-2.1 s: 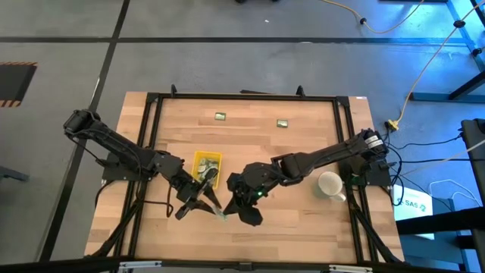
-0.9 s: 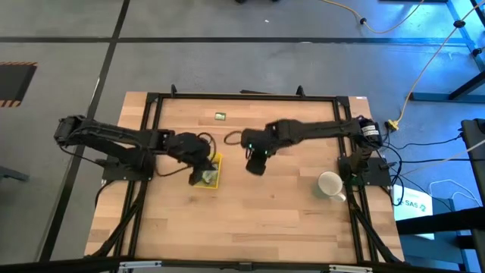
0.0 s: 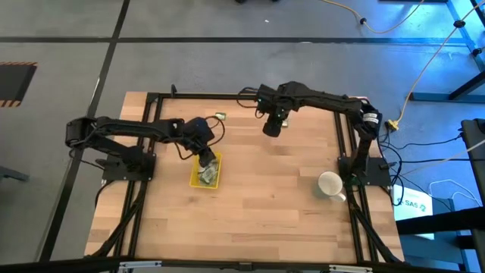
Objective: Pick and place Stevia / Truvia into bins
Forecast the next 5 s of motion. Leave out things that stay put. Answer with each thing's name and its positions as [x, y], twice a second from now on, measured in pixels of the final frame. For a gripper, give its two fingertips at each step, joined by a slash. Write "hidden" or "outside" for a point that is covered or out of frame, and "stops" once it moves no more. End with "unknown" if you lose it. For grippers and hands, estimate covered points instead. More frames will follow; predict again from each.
green sweetener packet: [282, 123] [282, 123] hidden hidden hidden hidden [243, 155] [238, 164] [236, 166] [234, 165] [228, 165]
robot's left gripper: [214, 157]/[216, 159] [217, 143]/[218, 146] [221, 139]/[222, 142] [221, 139]/[222, 142] [221, 139]/[222, 141] [222, 140]/[222, 143] [226, 145]/[225, 151] [230, 150]/[227, 159] [229, 157]/[227, 166] [233, 160]/[230, 168] [231, 166]/[230, 169]
robot's right gripper: [273, 124]/[275, 119] [278, 117]/[281, 113] [283, 122]/[286, 119] [285, 128]/[288, 125] [287, 128]/[287, 128] [281, 130]/[281, 129] [252, 153]/[252, 153] [244, 169]/[244, 169] [240, 171]/[240, 171] [238, 170]/[238, 170] [236, 169]/[236, 169]

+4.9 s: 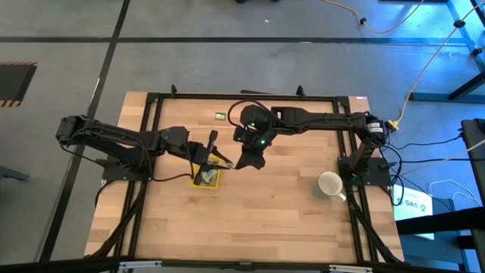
green sweetener packet: [231, 165] [221, 166] [211, 168] [207, 168] [209, 167] [210, 165] stops
robot's left gripper: [232, 163]/[230, 168] [231, 167]/[230, 168] [221, 165]/[221, 166] [211, 162]/[211, 162] [211, 164]/[211, 166] [215, 161]/[215, 165] [215, 125]/[217, 128] [220, 116]/[222, 119] [223, 109]/[225, 113] [218, 114]/[220, 118] [217, 118]/[218, 120]
robot's right gripper: [237, 170]/[237, 170] [235, 169]/[235, 168] [245, 158]/[246, 155] [245, 158]/[246, 154] [246, 158]/[246, 154] [248, 159]/[248, 155] [253, 156]/[254, 152] [252, 145]/[252, 141] [260, 147]/[261, 143] stops

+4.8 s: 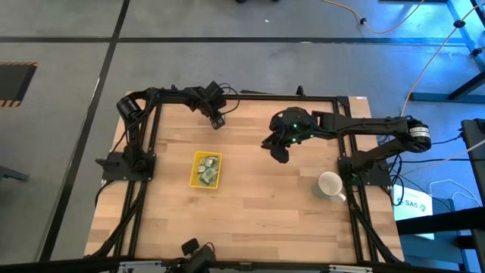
green sweetener packet: [220, 116] [220, 126] [220, 137] [215, 155] [210, 167] [208, 170] stops
robot's left gripper: [217, 117]/[219, 120] [217, 119]/[217, 119] [221, 127]/[221, 127] [208, 159]/[208, 160] [206, 168]/[206, 169] [207, 163]/[206, 168] [204, 141]/[203, 146] [188, 134]/[188, 138] [177, 133]/[177, 136] [184, 133]/[185, 136] [190, 135]/[190, 138]
robot's right gripper: [261, 147]/[262, 144] [261, 147]/[262, 144] [261, 147]/[262, 144] [261, 147]/[262, 144] [260, 149]/[262, 145] [260, 149]/[262, 146] [267, 145]/[268, 140] [288, 148]/[288, 144] [303, 149]/[302, 145] stops

